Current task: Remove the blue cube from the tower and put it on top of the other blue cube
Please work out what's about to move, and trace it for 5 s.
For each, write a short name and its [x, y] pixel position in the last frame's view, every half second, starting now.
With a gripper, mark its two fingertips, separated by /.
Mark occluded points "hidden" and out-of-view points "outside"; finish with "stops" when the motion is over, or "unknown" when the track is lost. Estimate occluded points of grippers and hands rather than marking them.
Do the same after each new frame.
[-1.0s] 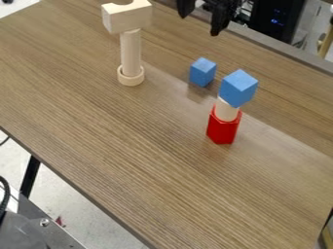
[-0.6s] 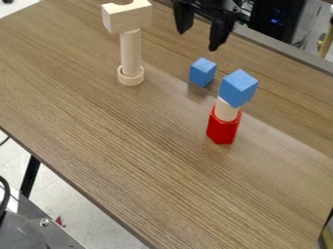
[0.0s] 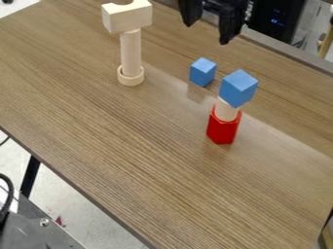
blue cube: [238, 88] [238, 88] [238, 88] [236, 79] [234, 70] [222, 63] [215, 59] [212, 55] [208, 52] [205, 54] [204, 54]
black robot gripper: [188, 25]/[223, 44] [207, 47]/[240, 73] [221, 66]/[253, 94] [223, 61]/[251, 84] [226, 57]/[249, 75] [216, 52]/[236, 67] [208, 49]/[228, 63] [204, 45]/[225, 58] [200, 43]/[221, 54] [197, 45]/[218, 57] [197, 45]/[217, 57]

